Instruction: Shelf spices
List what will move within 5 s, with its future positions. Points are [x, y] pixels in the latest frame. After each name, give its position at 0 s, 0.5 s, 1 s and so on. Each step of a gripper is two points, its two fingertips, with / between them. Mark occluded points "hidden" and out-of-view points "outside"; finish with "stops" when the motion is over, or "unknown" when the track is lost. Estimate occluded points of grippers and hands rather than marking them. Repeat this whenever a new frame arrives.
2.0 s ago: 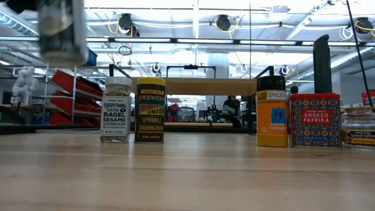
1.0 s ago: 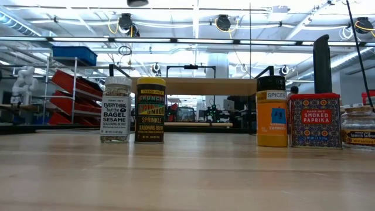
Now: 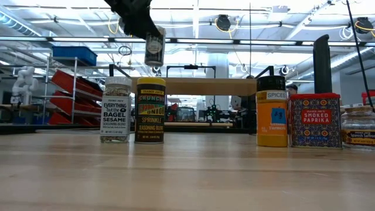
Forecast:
dark-labeled seasoning jar: [156, 46] [146, 57] [142, 54] [142, 60] [141, 61] stops
robot's left gripper: [153, 41]/[158, 35] [146, 52]/[149, 46] [140, 48]/[144, 42] [141, 54]/[144, 49] [137, 57]/[142, 52] [139, 50]/[144, 45] [133, 35]/[139, 27] outside outside [106, 4]/outside [109, 5]/outside
robot's right gripper: outside outside outside outside outside outside outside outside outside/[172, 3] [152, 45]/[151, 54] [151, 74]/[152, 78]

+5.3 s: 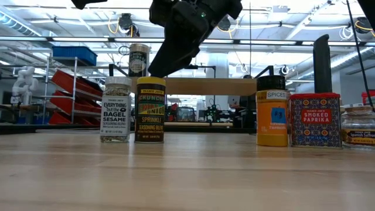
yellow-lidded onion sprinkle can: [150, 110] [150, 110] [151, 109] [156, 93] [160, 50] [165, 48] [168, 50] [163, 58] [161, 62] stops
robot's right gripper: [152, 72]/[152, 79] [151, 83]/[152, 88] [147, 90]/[148, 94] [150, 76]/[151, 83] [157, 23]/[156, 34] [164, 26]/[166, 31] [166, 34]/[169, 39] [161, 47]/[165, 52] [160, 49]/[164, 54] [157, 52]/[161, 57] [156, 51]/[160, 57]

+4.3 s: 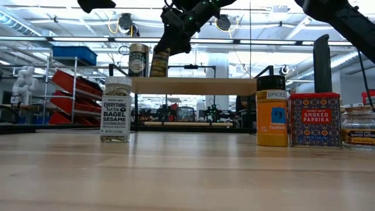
white bagel sesame seasoning jar: [116, 110] [116, 110] [116, 110] [116, 110] [116, 110] [116, 110] [116, 110] [119, 104] [128, 73] [135, 60] [141, 47]
robot's left gripper: [115, 7]/outside [116, 7]/outside [116, 8]/outside [118, 26]/outside [120, 62]/[113, 48] [122, 84]/[118, 77] [124, 95]/[121, 93] [127, 93]/[125, 91] [136, 61]/[133, 54] [148, 32]/[146, 21] [149, 32]/[147, 21]
robot's right gripper: [157, 51]/[161, 57] [156, 52]/[161, 58] [158, 49]/[162, 54] [170, 7]/[172, 16] outside outside [245, 11]/[232, 27] [221, 12]/[212, 26] [182, 21]/[182, 33] [164, 20]/[169, 41] [146, 25]/[154, 45]

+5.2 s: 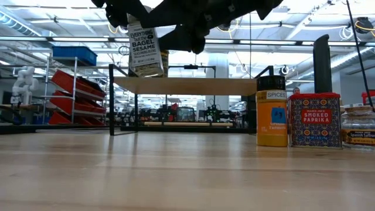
white bagel sesame seasoning jar: [144, 42] [146, 40] [148, 39] [149, 38] [158, 27] [175, 13] [182, 24] [178, 49] [178, 54] [177, 60] [177, 63]
robot's left gripper: [149, 32]/[147, 21] [151, 29]/[149, 18] [151, 29]/[150, 18] [160, 22]/[161, 2] outside outside [129, 17]/outside [129, 18]/outside [126, 14]/outside stops
robot's right gripper: [144, 26]/[153, 46] [142, 30]/[149, 45] [143, 31]/[147, 41] [143, 31]/[147, 41] [151, 21]/[155, 31] [175, 2]/[179, 9] [179, 18]/[182, 24] [174, 46]/[177, 50] [178, 50]/[180, 56] [178, 55]/[180, 61] [174, 60]/[177, 65]

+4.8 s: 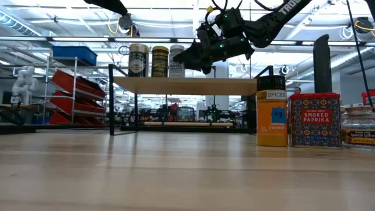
robot's left gripper: [127, 14]/outside [127, 14]/outside [127, 14]/outside [141, 5]/outside [194, 10]/outside [231, 36]/[239, 12] [251, 63]/[265, 45] [253, 69]/[265, 54] [254, 70]/[265, 54] [264, 82]/[279, 68] [265, 89]/[281, 78]
robot's right gripper: [175, 60]/[177, 65] [174, 60]/[177, 64] [176, 49]/[179, 56] [215, 15]/[216, 24] outside/[270, 12] [313, 18]/[304, 40] [332, 20]/[320, 44] [335, 18]/[321, 43] [334, 19]/[320, 43] [331, 20]/[318, 43] [330, 19]/[316, 42]

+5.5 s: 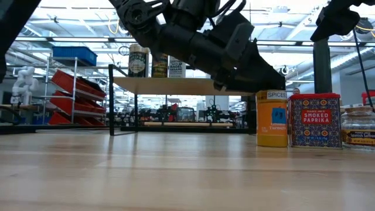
orange turmeric bottle: [272, 111] [272, 111] [268, 95] [253, 33] [245, 12] [245, 12] [243, 16] [236, 14] [229, 12] [217, 14] [207, 18]
robot's left gripper: [266, 89]/[279, 81] [269, 92]/[278, 87] [265, 78]/[274, 72] [251, 22]/[257, 9] outside outside [241, 1]/outside [240, 3]/outside outside outside outside
robot's right gripper: [326, 17]/[313, 39] [326, 17]/[313, 39] [312, 16]/[303, 36] [293, 31]/[286, 45] [263, 5]/[254, 29] [237, 7]/[229, 30] [234, 11]/[229, 25] [234, 11]/[229, 24] [229, 11]/[226, 23] [212, 6]/[213, 11] [193, 37]/[195, 42]

